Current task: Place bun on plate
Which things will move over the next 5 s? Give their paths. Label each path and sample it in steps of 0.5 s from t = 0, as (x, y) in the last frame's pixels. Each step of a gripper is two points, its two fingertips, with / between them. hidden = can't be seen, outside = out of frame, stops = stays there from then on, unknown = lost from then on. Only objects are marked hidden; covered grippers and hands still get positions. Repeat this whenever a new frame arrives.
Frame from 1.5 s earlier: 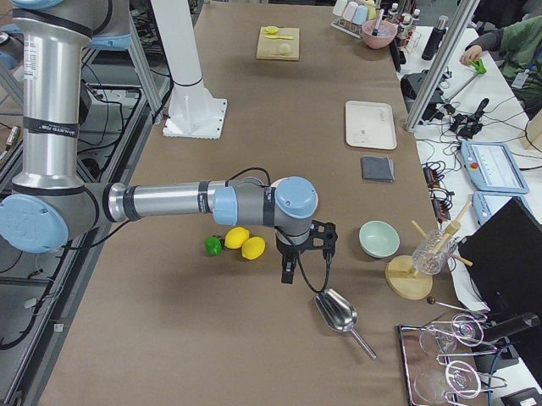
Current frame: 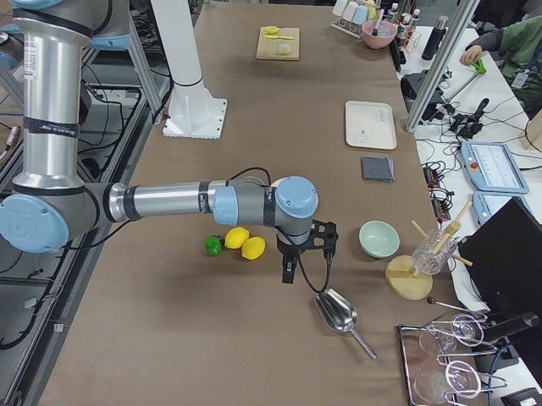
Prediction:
robot's right gripper: (291, 248)/(288, 277) (291, 248)/(288, 277) (294, 246)/(291, 276) (296, 244)/(293, 274) (301, 243)/(299, 273) (303, 235)/(305, 263) (315, 221)/(318, 246) (309, 207)/(312, 230) (298, 204)/(302, 225) (295, 210)/(297, 222) (299, 212)/(300, 213)

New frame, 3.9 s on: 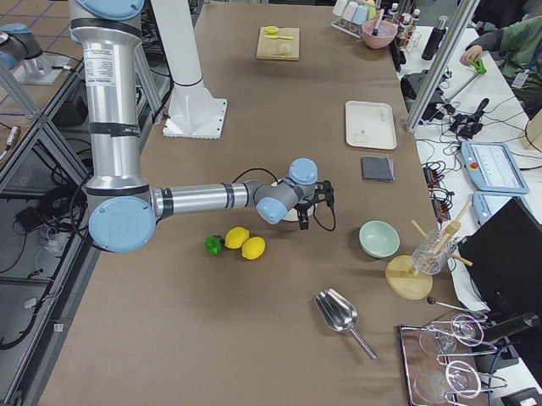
round cream plate: (294, 200) (293, 197) (293, 192) (297, 165) (301, 137) (302, 119) (297, 117) (293, 114) stops
robot's left gripper: outside outside outside outside outside (306, 10)/(305, 16) (300, 20)/(299, 27) (299, 23)/(297, 31) (296, 28)/(294, 34) (288, 33)/(286, 41) (284, 39)/(281, 46)
robot's right gripper: (299, 204)/(303, 225) (295, 209)/(297, 224) (299, 213)/(299, 214) (309, 187)/(309, 188) (311, 147)/(311, 148) (302, 131)/(302, 132) (293, 126)/(293, 127) (290, 126)/(290, 127) (293, 125)/(293, 129) (297, 117)/(297, 132) (305, 116)/(305, 133)

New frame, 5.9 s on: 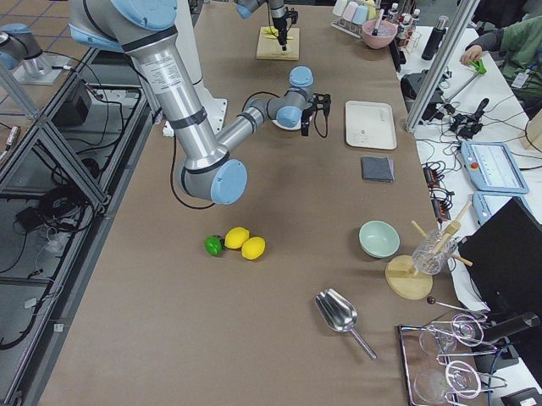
pale bun: (285, 49) (293, 47) (300, 48) (298, 67) (296, 85) (291, 101) (290, 106) (288, 111) (287, 115) stops
robot's left gripper: (284, 47)/(283, 50) (286, 47)/(285, 49) (300, 45)/(299, 47) (307, 60)/(307, 62) (294, 84)/(294, 87) (290, 99)/(290, 102) (285, 110)/(285, 113) (287, 110)/(287, 117) (302, 86)/(303, 96) (319, 57)/(319, 68) (323, 28)/(321, 38)
robot's right gripper: (307, 117)/(306, 135) (311, 115)/(310, 133) (316, 122)/(313, 140) (318, 146)/(317, 165) (319, 178)/(321, 199) (316, 188)/(318, 210) (316, 190)/(318, 212) (316, 189)/(318, 211) (325, 183)/(327, 206) (326, 191)/(327, 215) (332, 197)/(332, 222)

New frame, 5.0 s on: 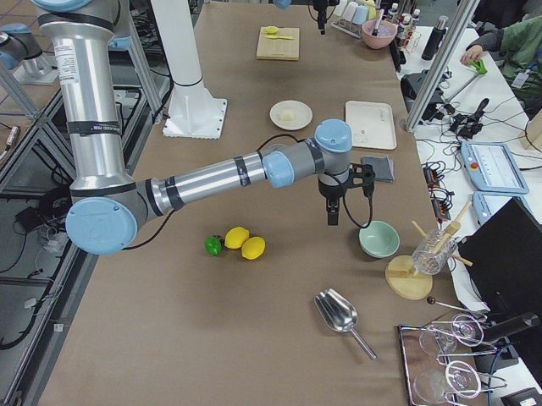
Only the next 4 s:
robot's left gripper: (323, 25)/(321, 35) outside outside stops
robot's right gripper: (332, 198)/(333, 223) (328, 225)/(331, 253) (315, 259)/(317, 291) (302, 272)/(300, 305) (303, 272)/(301, 306) (306, 271)/(305, 304) stops

